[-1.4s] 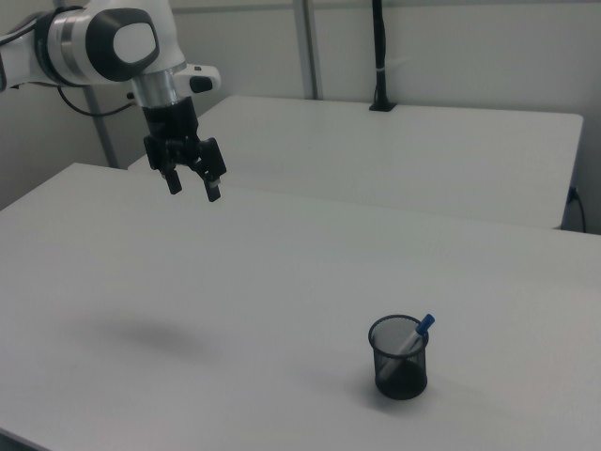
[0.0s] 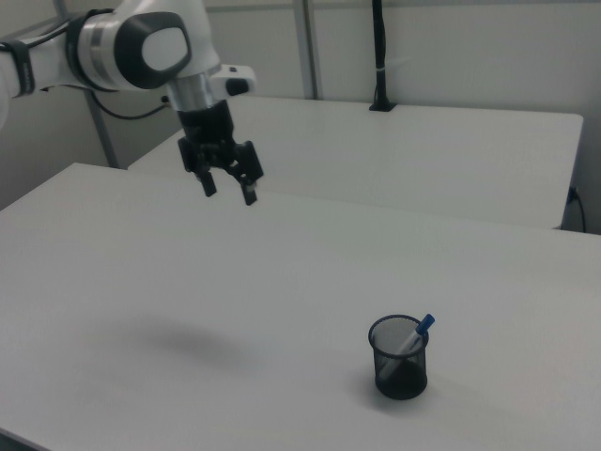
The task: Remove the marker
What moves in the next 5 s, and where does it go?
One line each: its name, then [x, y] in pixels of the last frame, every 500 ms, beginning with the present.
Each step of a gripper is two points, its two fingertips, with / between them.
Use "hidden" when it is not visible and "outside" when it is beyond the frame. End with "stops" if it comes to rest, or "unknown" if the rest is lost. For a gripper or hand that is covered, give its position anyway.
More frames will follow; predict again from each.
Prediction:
blue and white marker: [406, 348] [406, 348] [406, 348] [406, 348] [407, 345] [411, 337] [414, 329] [388, 327] [338, 327] [305, 341] [308, 373]
gripper: [252, 202]/[215, 195] [345, 241]/[307, 229] [414, 300]/[372, 282] [435, 324]/[400, 310] [438, 329]/[415, 320] [435, 327]/[424, 322] [437, 307]/[428, 304] [417, 266]/[407, 262] [347, 258]/[337, 256] [323, 312]/[314, 310] [321, 321]/[297, 316]

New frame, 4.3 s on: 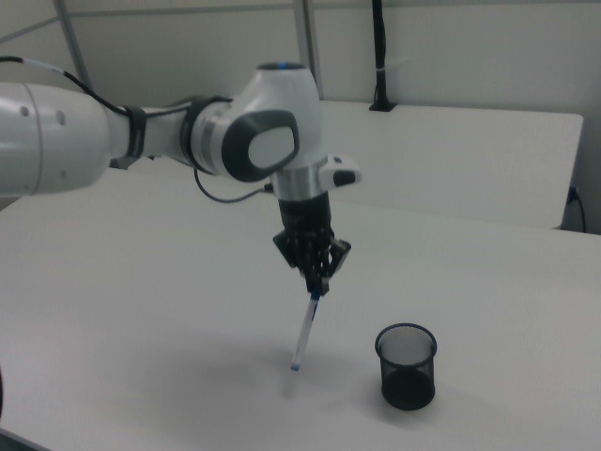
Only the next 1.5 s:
blue and white marker: [306, 328] [303, 365] [326, 380] [355, 390]
gripper: [325, 293]/[316, 291] [319, 331]/[307, 328] [295, 270]/[258, 265] [216, 209]/[182, 204]

